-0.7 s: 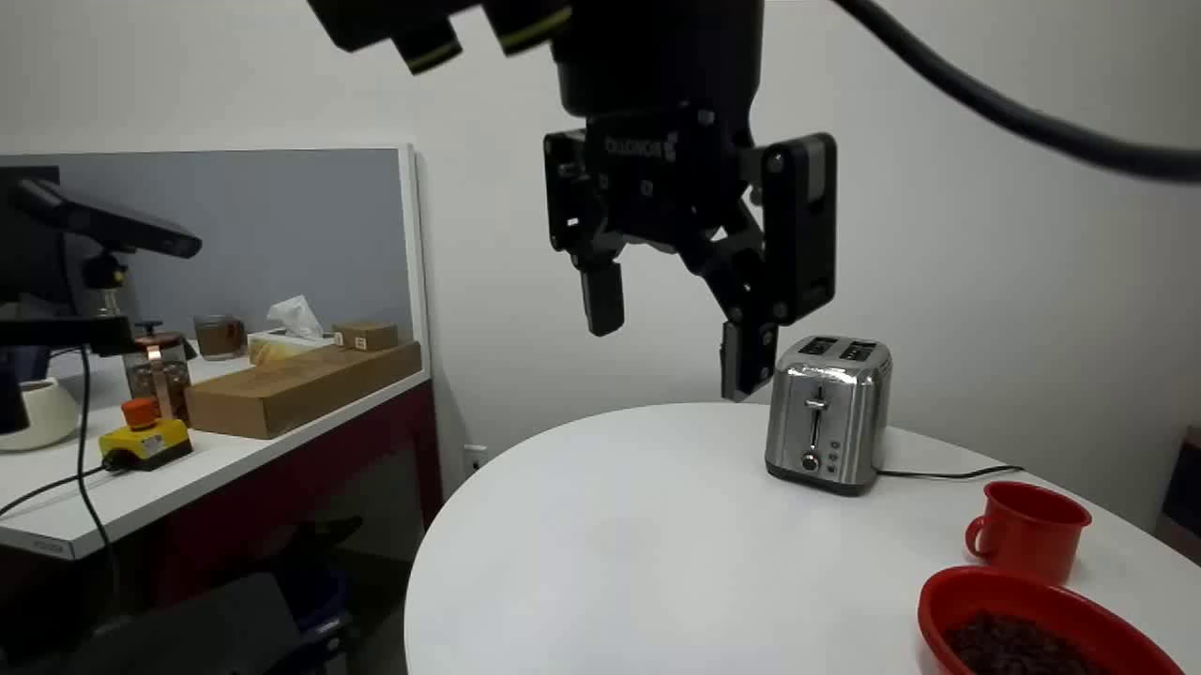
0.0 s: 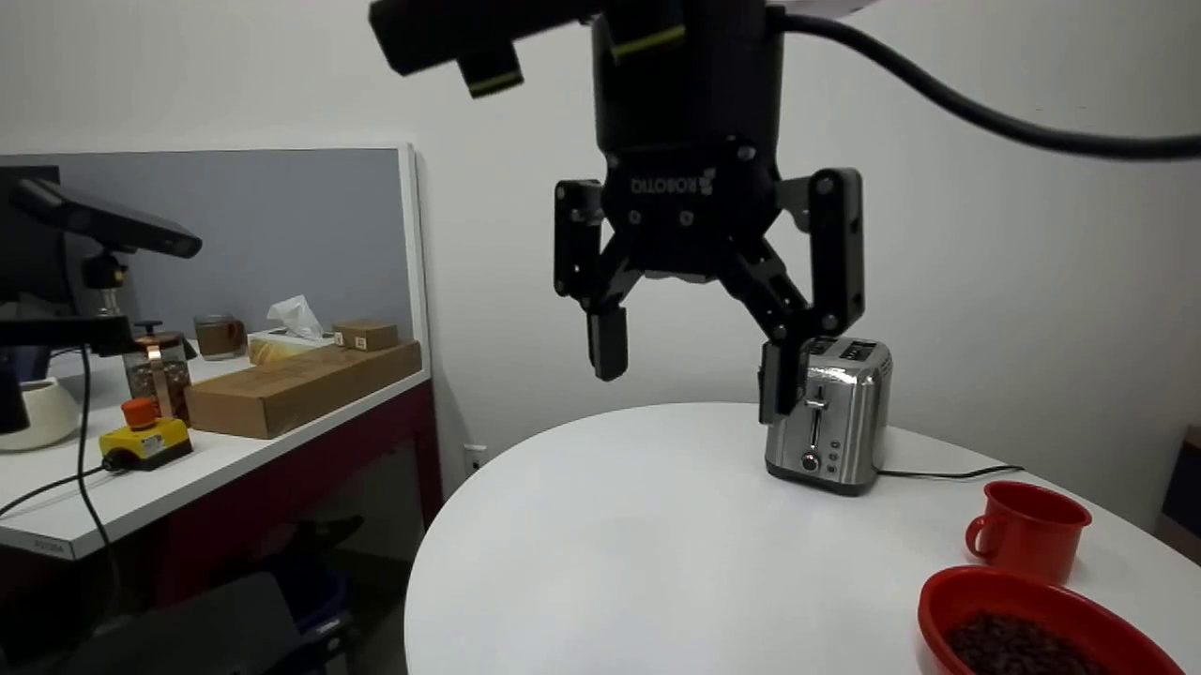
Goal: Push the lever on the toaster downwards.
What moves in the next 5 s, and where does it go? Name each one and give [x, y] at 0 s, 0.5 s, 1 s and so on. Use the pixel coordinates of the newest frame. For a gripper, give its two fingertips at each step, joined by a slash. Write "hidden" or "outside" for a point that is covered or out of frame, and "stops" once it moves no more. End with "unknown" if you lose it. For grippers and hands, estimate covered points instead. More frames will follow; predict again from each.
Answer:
toaster lever: [816, 403] [816, 403] [816, 403] [816, 403] [816, 403] [816, 403] [816, 403] [816, 408] [814, 422] [812, 439] [811, 445]
gripper: [772, 423]/[621, 383] [892, 360]/[751, 353] [884, 357]/[778, 354] [863, 344]/[797, 345] [838, 368]/[826, 367] [844, 381]/[843, 381] [825, 388]/[824, 388] [810, 398]/[809, 397] [811, 409]/[810, 409] [812, 441]/[811, 441] [813, 445]/[811, 445]

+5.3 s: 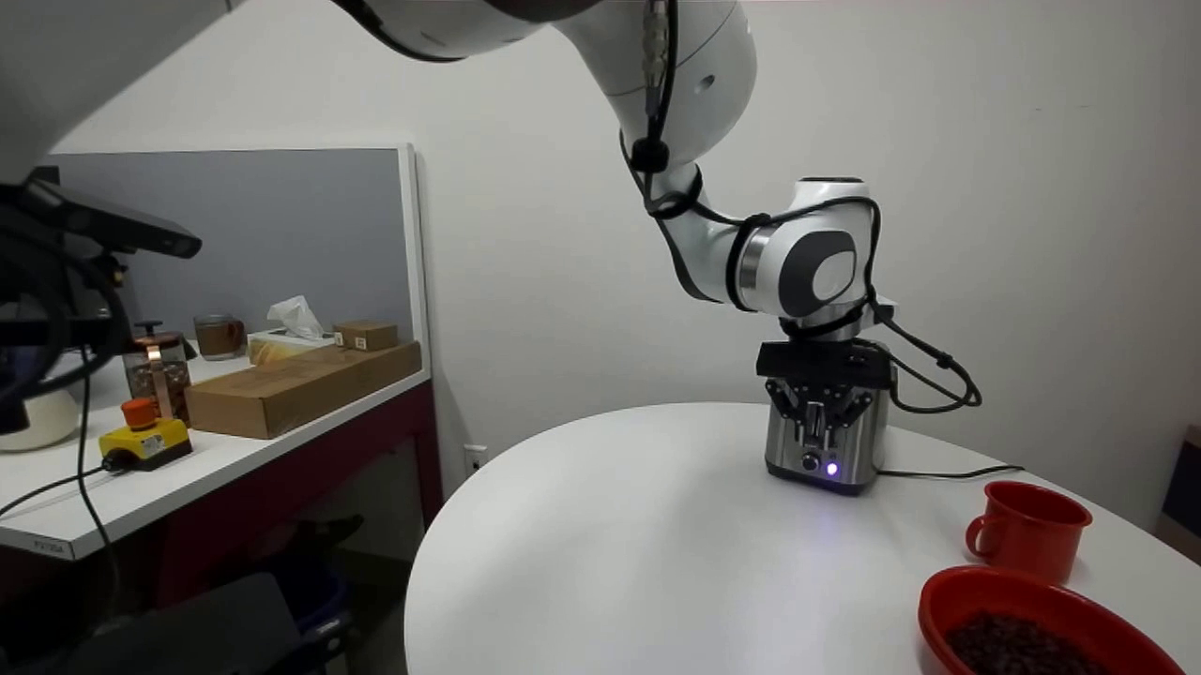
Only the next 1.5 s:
gripper: [825, 449]/[805, 446] [906, 459]/[835, 444] [927, 449]/[821, 430] [855, 363]/[745, 354]

